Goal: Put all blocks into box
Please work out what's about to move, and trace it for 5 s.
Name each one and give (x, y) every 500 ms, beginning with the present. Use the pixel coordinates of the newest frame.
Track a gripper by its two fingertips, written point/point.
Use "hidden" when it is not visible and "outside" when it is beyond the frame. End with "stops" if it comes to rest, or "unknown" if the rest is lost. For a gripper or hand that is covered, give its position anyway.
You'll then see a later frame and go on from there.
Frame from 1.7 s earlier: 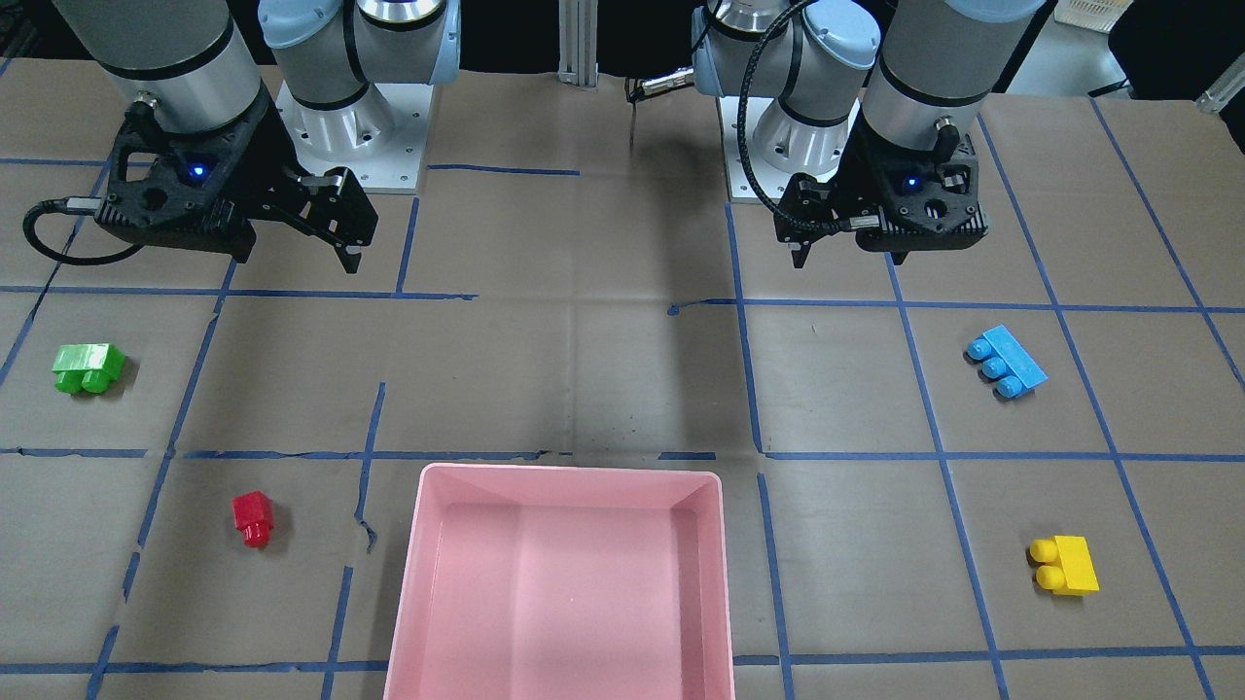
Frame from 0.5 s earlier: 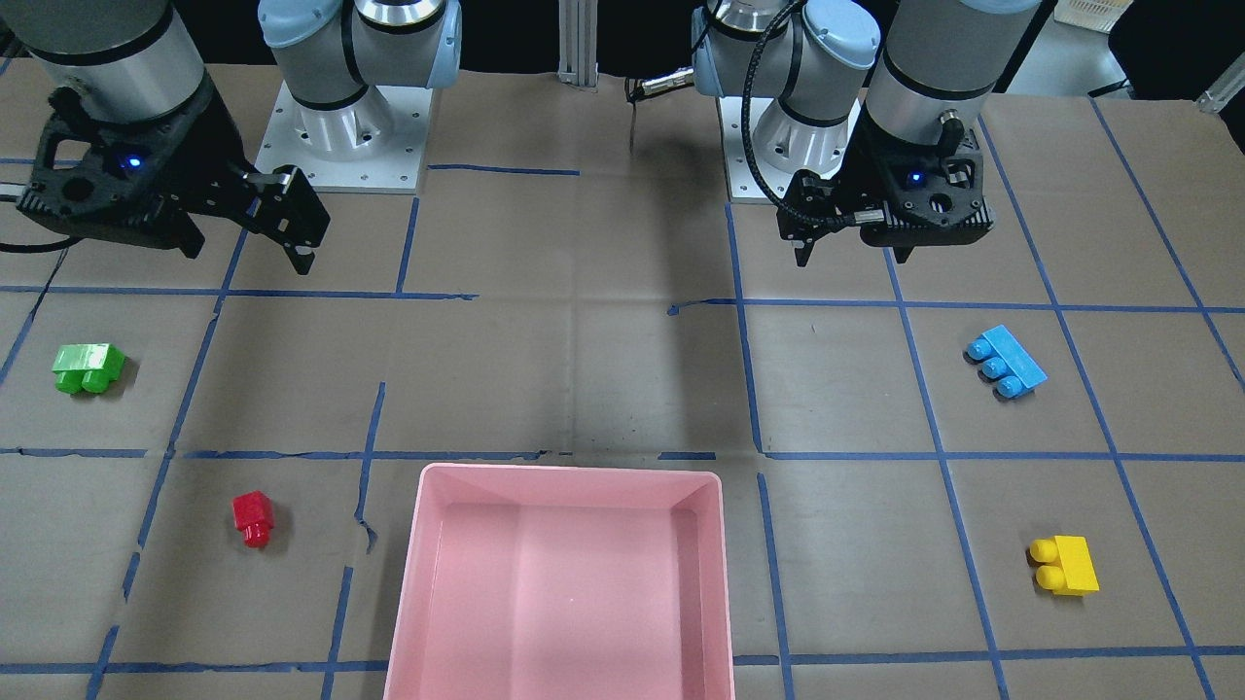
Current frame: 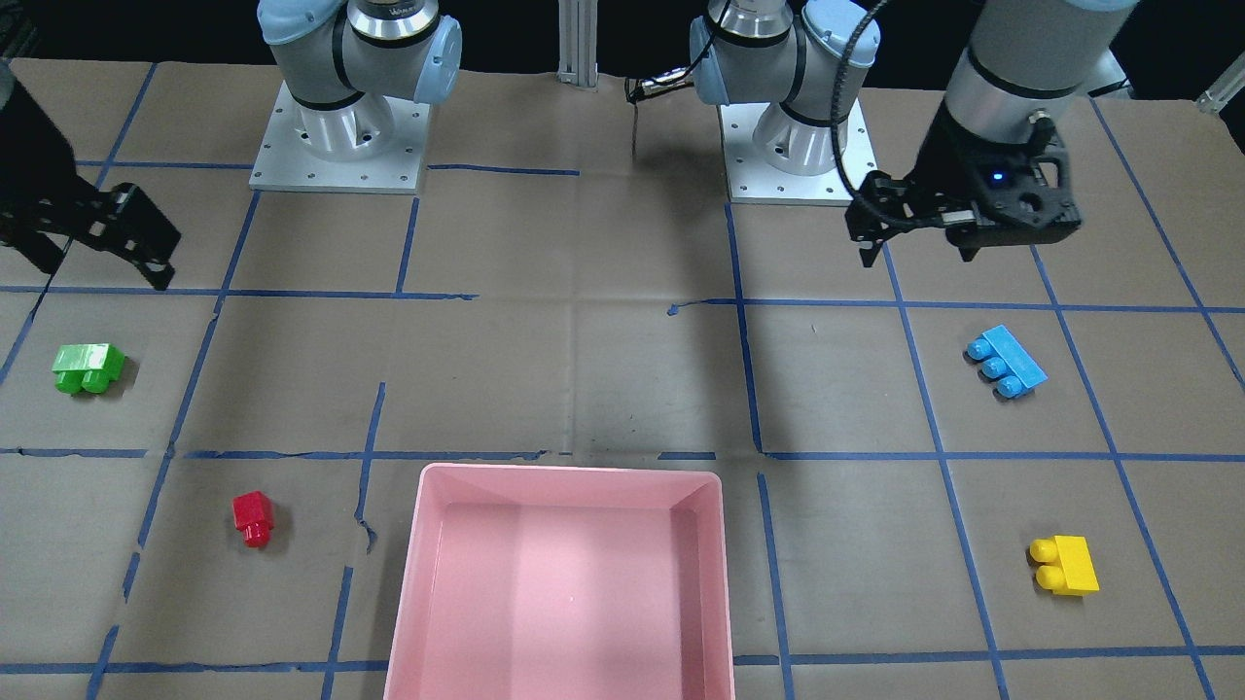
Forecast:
green block: (88, 367) (88, 367) (88, 367) (88, 367) (88, 367) (88, 367) (88, 367) (85, 367) (78, 366) (46, 363) (2, 360)
blue block: (1006, 362) (1006, 362) (1006, 362) (1006, 362) (1006, 362) (1006, 362) (1006, 362) (1009, 362) (1020, 362) (973, 394) (897, 441)
robot's left gripper: (961, 258)/(872, 263) (1125, 234)/(1048, 249) (1159, 249)/(1099, 267) (1113, 312)/(1066, 336) (1070, 356)/(1030, 385) (1049, 363)/(1008, 392) (1034, 355)/(992, 384) (1020, 354)/(983, 379) (1010, 362)/(1000, 368) (975, 386)/(973, 388) (884, 454)/(882, 458)
robot's right gripper: (163, 283)/(60, 266) outside outside (23, 345)/outside (89, 367)/(17, 369) (111, 377)/(40, 380) (120, 379)/(51, 382) (118, 382)/(62, 384) (106, 382)/(58, 384) (57, 386)/(5, 386) (1, 386)/outside

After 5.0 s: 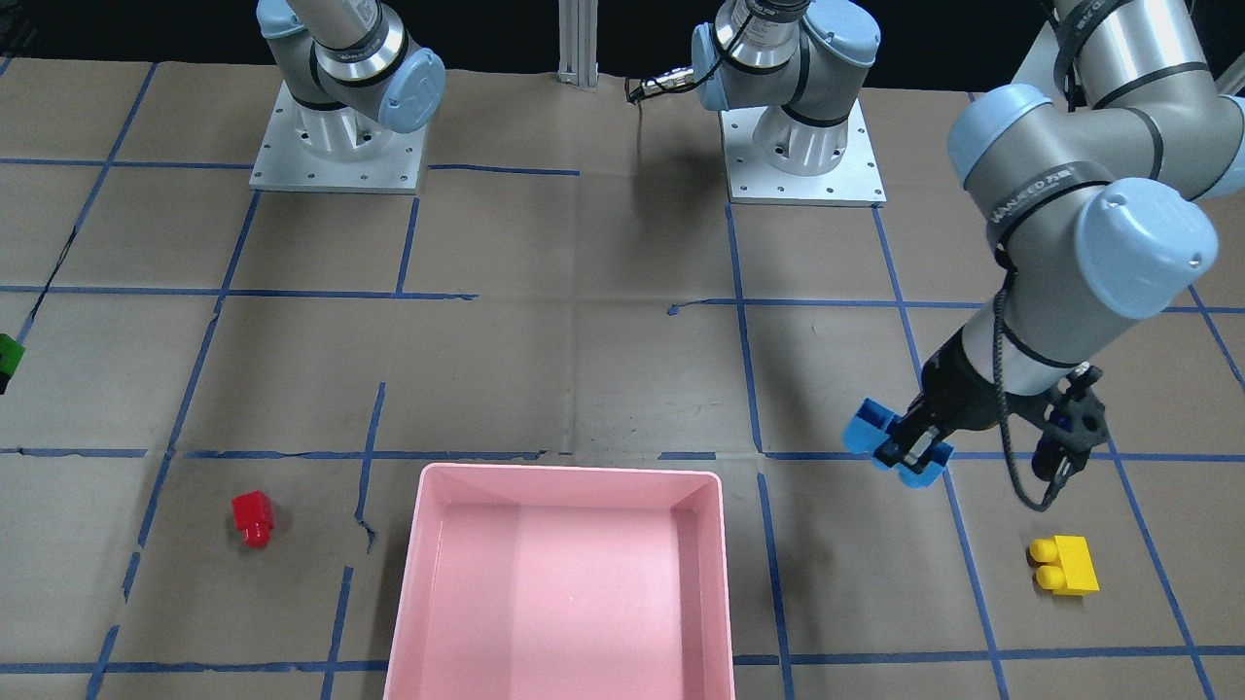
green block: (2, 360) (22, 371) (73, 399) (188, 457) (302, 515) (379, 535) (438, 536) (496, 536) (516, 537) stops
blue block: (897, 441) (731, 530) (616, 589) (601, 588) (587, 587) stops
robot's left gripper: (884, 454)/(882, 458) (700, 559)/(699, 563) (615, 586)/(605, 624) (646, 559)/(619, 626) (865, 519)/(814, 555) (1059, 500)/(990, 501) (1108, 538)/(1033, 530) (1104, 547)/(1034, 539) (1101, 548)/(1033, 543) (1092, 549)/(1030, 546) (1078, 549)/(1036, 550)
robot's right gripper: (1, 386)/outside outside (81, 416)/(13, 415) (158, 457)/(91, 456) (297, 545)/(228, 542) (484, 562)/(421, 557) (531, 581)/(465, 577) (543, 567)/(453, 561) (437, 531)/(336, 522) (260, 465)/(156, 472) (175, 455)/(73, 474)

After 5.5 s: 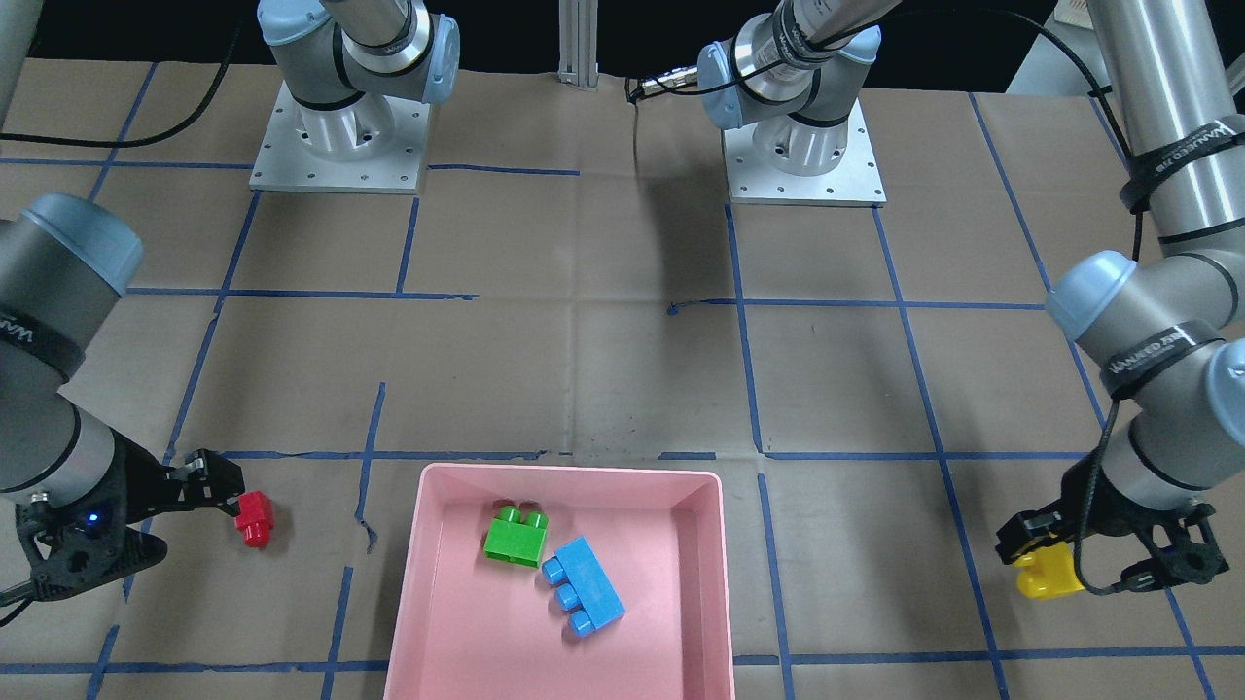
yellow block: (1047, 568) (873, 572) (744, 593) (638, 622) (531, 651) (496, 661) stops
red block: (253, 517) (253, 517) (251, 519) (249, 522) (246, 524) (288, 532) (353, 541) (418, 551) (466, 570) (506, 594) (533, 611)
robot's left gripper: (1046, 543)/(1003, 554) (873, 533)/(838, 565) (664, 555)/(642, 607) (575, 575)/(556, 633) (583, 558)/(556, 627) (703, 550)/(650, 611) (890, 449)/(805, 467) (939, 336)/(844, 326) (919, 279)/(825, 270) (909, 275)/(818, 269) (908, 278)/(817, 273)
robot's right gripper: (233, 508)/(143, 540) (277, 518)/(199, 554) (288, 516)/(214, 550) (281, 524)/(232, 547) (269, 531)/(241, 544) (239, 547)/(213, 558) (226, 543)/(195, 550) (384, 564)/(353, 563) (519, 616)/(490, 611) (544, 627)/(467, 614) (468, 570)/(368, 557)

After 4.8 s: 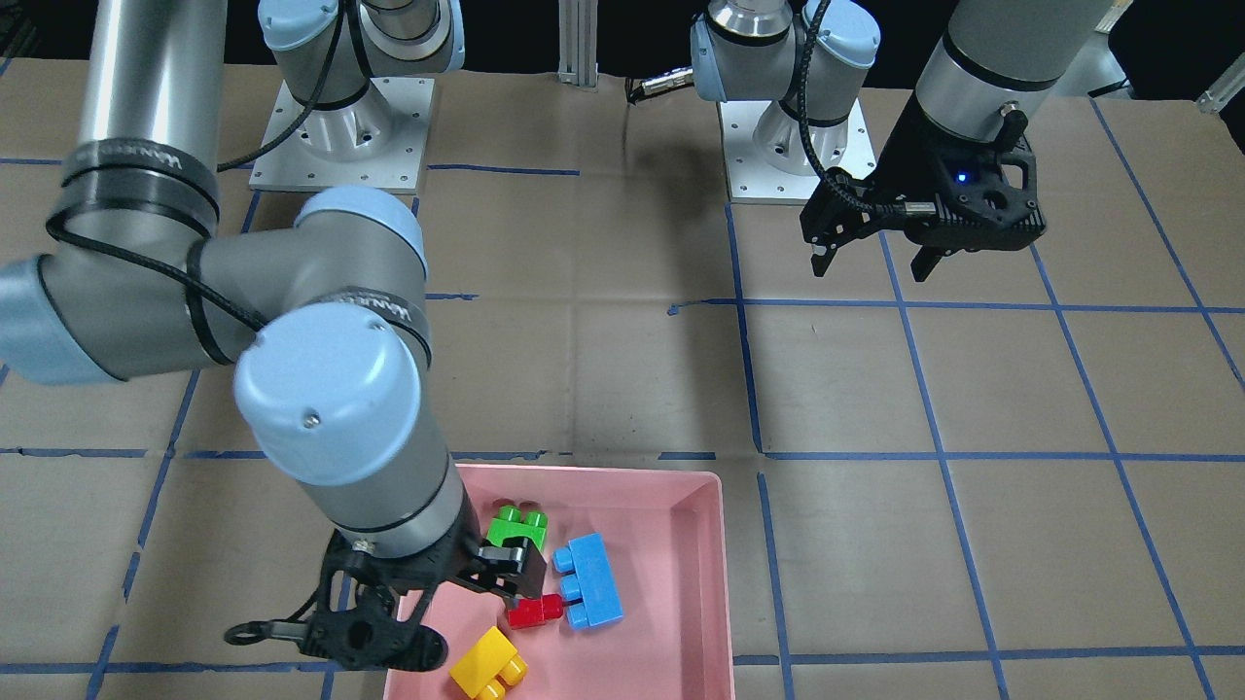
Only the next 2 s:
robot's right gripper: (509, 598)/(412, 585) (372, 478)/(270, 471) (314, 324)/(213, 313) (343, 284)/(240, 276) (341, 285)/(238, 278)

